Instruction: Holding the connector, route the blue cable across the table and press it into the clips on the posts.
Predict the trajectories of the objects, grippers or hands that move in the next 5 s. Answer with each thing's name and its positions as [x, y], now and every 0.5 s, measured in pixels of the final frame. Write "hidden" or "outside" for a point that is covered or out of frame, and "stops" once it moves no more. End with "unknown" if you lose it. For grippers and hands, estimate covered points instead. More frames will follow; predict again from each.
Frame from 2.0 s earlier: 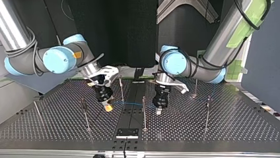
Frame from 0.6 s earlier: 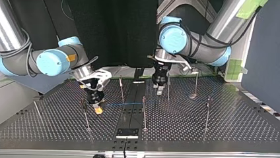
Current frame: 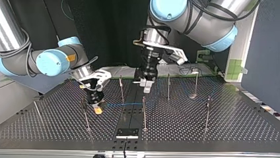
blue cable with connector: [170, 89] [170, 89] [170, 89] [170, 89] [170, 89] [169, 89] [169, 88] [168, 88] [167, 86] [166, 85] [164, 83]
robot's left gripper: [145, 88] [130, 87] [126, 97] [127, 103] [132, 109] [132, 107] [127, 104] [128, 101] [132, 91] [133, 84] [134, 76]
robot's right gripper: [101, 107] [101, 107] [101, 107] [101, 107] [101, 107] [101, 107] [102, 107] [104, 106] [108, 98] [108, 91] [109, 84]

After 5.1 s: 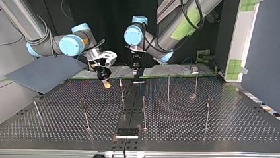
blue cable with connector: [164, 83] [163, 82] [162, 82] [161, 83] [160, 84] [160, 84] [160, 84] [159, 83] [159, 84] [158, 85] [157, 86]
robot's left gripper: [135, 74] [133, 74] [133, 74] [132, 77] [130, 80] [132, 88] [133, 80] [132, 78] [129, 82] [132, 87] [132, 91]
robot's right gripper: [109, 83] [109, 76] [110, 68] [106, 75] [104, 75] [102, 79] [103, 78] [104, 77] [103, 80] [99, 82] [95, 84]

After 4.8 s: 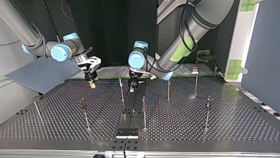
blue cable with connector: [157, 86] [156, 86] [155, 86] [154, 86] stops
robot's left gripper: [132, 91] [132, 87] [127, 80] [118, 72] [104, 65] [106, 76] [107, 77] [104, 85] [104, 85] [106, 83] [104, 82]
robot's right gripper: [96, 83] [92, 85] [87, 86] [83, 88] [82, 89] [79, 89] [80, 89] stops

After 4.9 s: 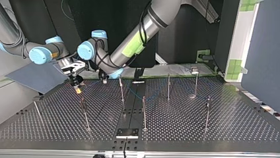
blue cable with connector: [152, 86] [150, 87] [149, 87] [147, 87] [145, 88] [143, 89] stops
robot's left gripper: [105, 82] [100, 82] [96, 80] [92, 78] [92, 80] [93, 92] [102, 103] [102, 108] [104, 103] [102, 95] [96, 87]
robot's right gripper: [82, 89] [78, 93] [74, 98] [69, 101] [63, 104] [55, 108] [57, 107] [55, 109] stops

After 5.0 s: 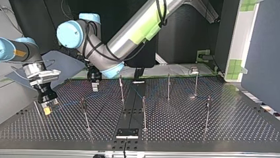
robot's left gripper: [96, 87] [92, 86] [92, 88] [101, 92] [115, 89] [119, 79] [119, 70] [120, 64] [139, 65] [149, 55] [154, 46]

